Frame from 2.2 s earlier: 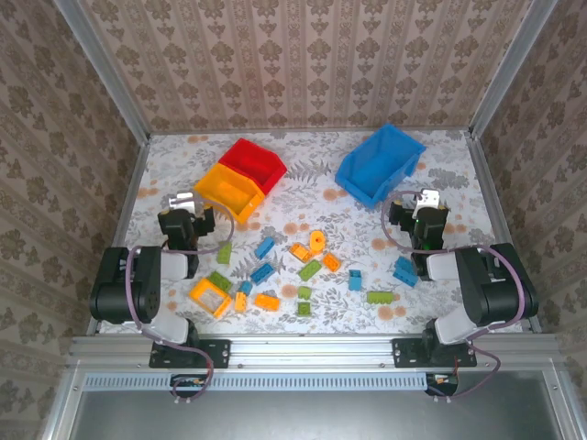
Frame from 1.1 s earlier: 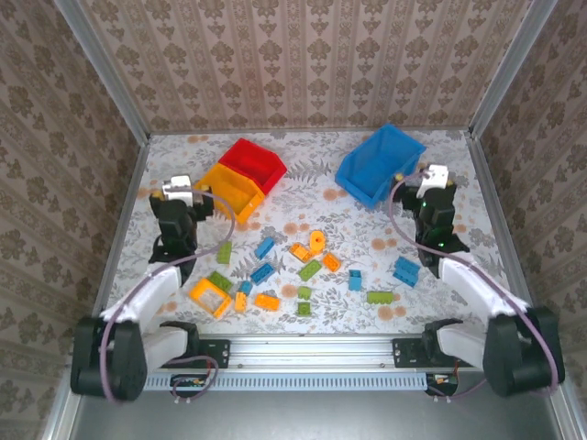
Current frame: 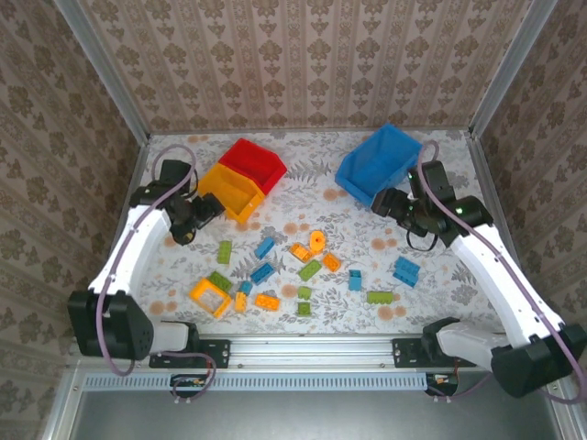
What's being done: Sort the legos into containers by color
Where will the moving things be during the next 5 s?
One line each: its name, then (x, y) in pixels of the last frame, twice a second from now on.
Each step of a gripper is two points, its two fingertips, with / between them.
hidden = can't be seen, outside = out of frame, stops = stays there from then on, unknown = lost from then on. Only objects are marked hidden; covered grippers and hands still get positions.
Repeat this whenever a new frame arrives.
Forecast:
yellow bin: (229, 192) (229, 192) (230, 192) (239, 191) (250, 189) (260, 187) stops
red bin: (253, 165) (253, 165) (253, 166) (267, 172) (284, 179) (302, 186) stops
blue bin: (380, 166) (380, 166) (380, 166) (372, 170) (363, 174) (354, 179) stops
robot's left gripper: (194, 233)/(217, 214) (209, 211)/(223, 197) (213, 211)/(223, 203) (215, 205)/(218, 203) (223, 196)/(225, 195) (243, 190)/(245, 190) (243, 192)/(246, 192) (230, 187)/(249, 184) (220, 188)/(240, 182) (199, 241)/(218, 233) (165, 281)/(182, 271)
robot's right gripper: (379, 205)/(404, 218) (385, 186)/(406, 201) (386, 179)/(405, 194) (385, 172)/(401, 183) (389, 177)/(393, 177) (374, 178)/(378, 179) (367, 178)/(375, 179) (366, 170)/(383, 172) (368, 180)/(387, 182) (297, 242)/(312, 236) (223, 290)/(232, 282)

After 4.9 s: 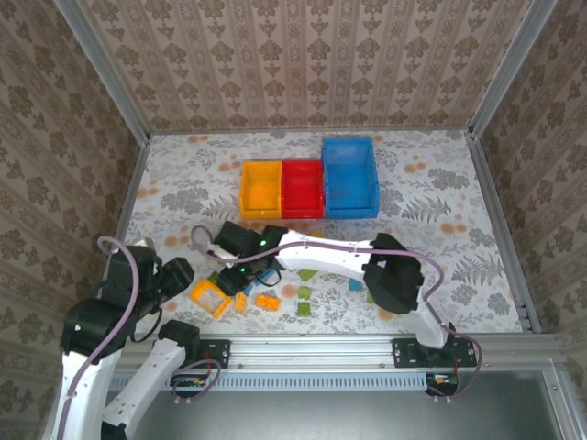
yellow lego window frame: (210, 298) (209, 297) (209, 296) (208, 295) (242, 250) (277, 206) (305, 177) (324, 174) (339, 172) stops
robot's left gripper: (168, 276)/(186, 266) (158, 293)/(176, 283) (156, 294)/(175, 283) (157, 294)/(175, 283) (157, 294)/(175, 283) (186, 256)/(203, 247) (275, 196)/(292, 193) (326, 171)/(343, 171) (316, 182)/(334, 183) (287, 195)/(305, 196) (279, 223)/(298, 225)
robot's right gripper: (226, 287)/(235, 278) (222, 293)/(230, 287) (221, 294)/(227, 290) (221, 292)/(223, 291) (220, 290)/(221, 290) (237, 230)/(238, 230) (342, 171)/(342, 171) (355, 164)/(356, 164) (346, 171)/(353, 171) (345, 162)/(358, 162) (349, 223)/(370, 220)

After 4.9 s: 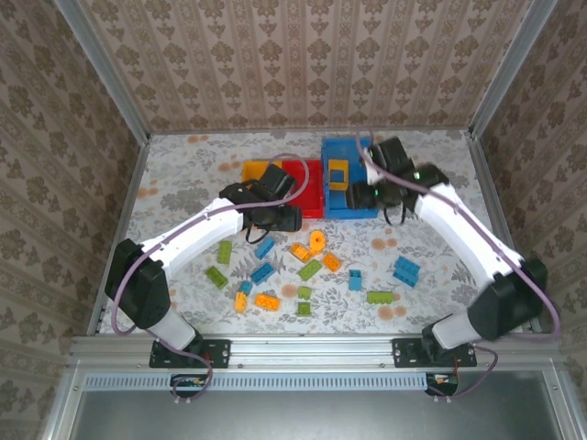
narrow blue lego brick: (264, 247) (264, 247) (263, 243) (261, 231) (260, 214) (262, 176) hidden hidden (267, 190) stops
long green lego brick: (380, 297) (380, 297) (380, 297) (380, 297) (380, 297) (380, 297) (380, 297) (380, 297) (380, 297) (380, 297) (373, 282)
robot's left gripper: (276, 221)/(295, 222) (268, 236)/(290, 235) (251, 239)/(272, 243) (260, 247)/(268, 249) (253, 203)/(260, 204) (257, 179)/(264, 179) (258, 182)/(271, 181) (275, 194)/(295, 196) (314, 245)/(330, 258) stops
robot's right gripper: (352, 199)/(370, 197) (325, 273)/(345, 261) (304, 270)/(322, 253) (301, 268)/(319, 253) (291, 241)/(310, 227) (291, 212)/(313, 202) (303, 231)/(323, 220) (356, 255)/(379, 253) (375, 273)/(394, 293) (374, 281)/(386, 305) (377, 294)/(380, 301)

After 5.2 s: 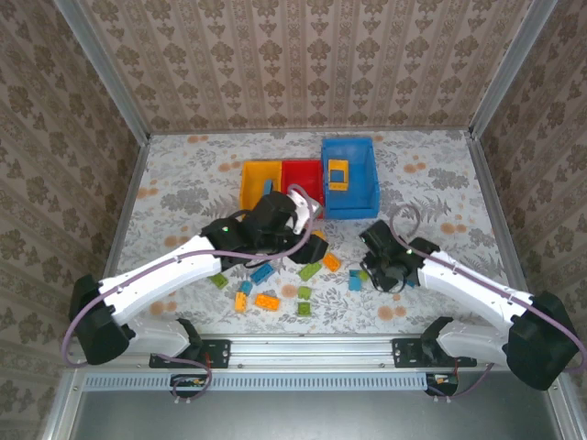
long green lego brick: (370, 273) hidden hidden (299, 185) stops
wide blue lego brick: (262, 273) (262, 273) (262, 273) (262, 273) (262, 273) (262, 273) hidden hidden (258, 185) (258, 196) hidden
robot's left gripper: (307, 234)/(324, 246) (243, 223)/(264, 223) (235, 229)/(256, 227) (222, 241)/(243, 237) (247, 268)/(268, 273) (254, 273)/(268, 281) (255, 237)/(265, 239) (255, 185)/(264, 186) (251, 184)/(262, 185) (256, 180)/(274, 181) (246, 186)/(269, 184)
robot's right gripper: (367, 269)/(371, 275) (300, 212)/(306, 213) (294, 196)/(301, 197) (288, 200)/(303, 200) (297, 238)/(317, 231) (303, 246)/(323, 239) (305, 244)/(324, 238) (303, 218)/(322, 214) (307, 211)/(327, 209) (325, 217)/(346, 215) (313, 245)/(337, 241)

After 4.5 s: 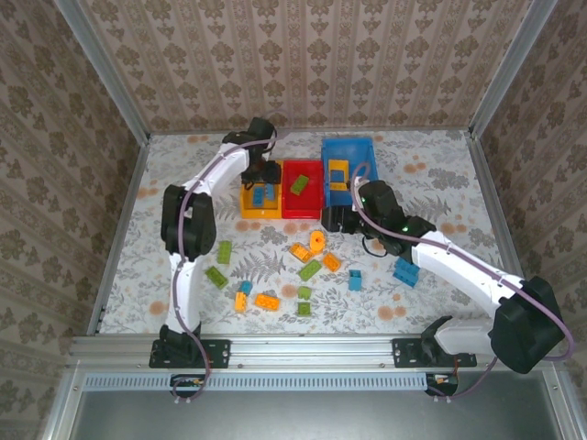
round yellow lego piece: (316, 242) (316, 242) (316, 242) hidden hidden hidden hidden (355, 183) (355, 183) (355, 183) hidden
robot's left gripper: (256, 181)/(273, 182) (246, 183)/(268, 181) (260, 220)/(282, 221) (264, 224)/(286, 226) (293, 200)/(315, 204) (301, 191)/(323, 194) (294, 192)/(316, 195) (253, 222)/(276, 220) (215, 252)/(238, 248) (219, 255)/(231, 253) (255, 204)/(265, 205)
robot's right gripper: (324, 214)/(345, 213) (315, 246)/(338, 241) (309, 237)/(330, 239) (321, 235)/(332, 236) (348, 182)/(360, 183) (347, 175)/(358, 175) (346, 172)/(364, 171) (336, 173)/(357, 172) (270, 264)/(285, 250) (264, 263)/(278, 249) (299, 215)/(319, 208)

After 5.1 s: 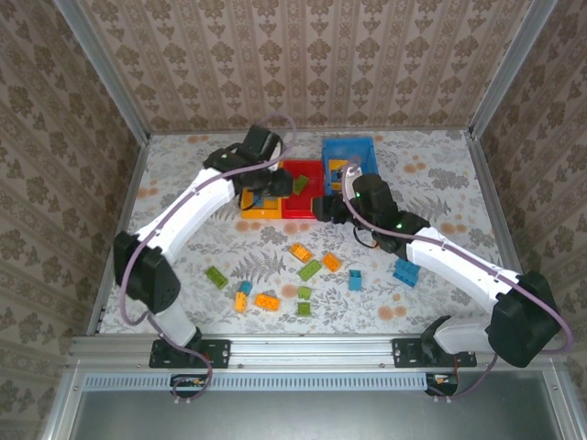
small blue lego brick: (245, 288) (245, 288) (245, 288) (245, 288) (245, 288) (245, 288) (245, 288) (246, 285) (251, 263) (259, 218) (266, 201)
robot's left gripper: (276, 188)/(287, 188) (307, 180)/(317, 180) (302, 185)/(317, 185) (300, 191)/(319, 192) (285, 253)/(306, 259) (239, 285)/(263, 288) (232, 286)/(252, 288) (242, 286)/(253, 288) (254, 240)/(264, 241) (258, 201)/(267, 201) (255, 200)/(272, 200)
robot's right gripper: (314, 201)/(334, 197) (324, 188)/(344, 187) (324, 191)/(345, 191) (354, 211)/(376, 212) (351, 241)/(374, 240) (294, 267)/(312, 256) (289, 272)/(306, 261) (289, 272)/(306, 261) (298, 248)/(317, 240) (304, 207)/(324, 205) (306, 212)/(326, 209)

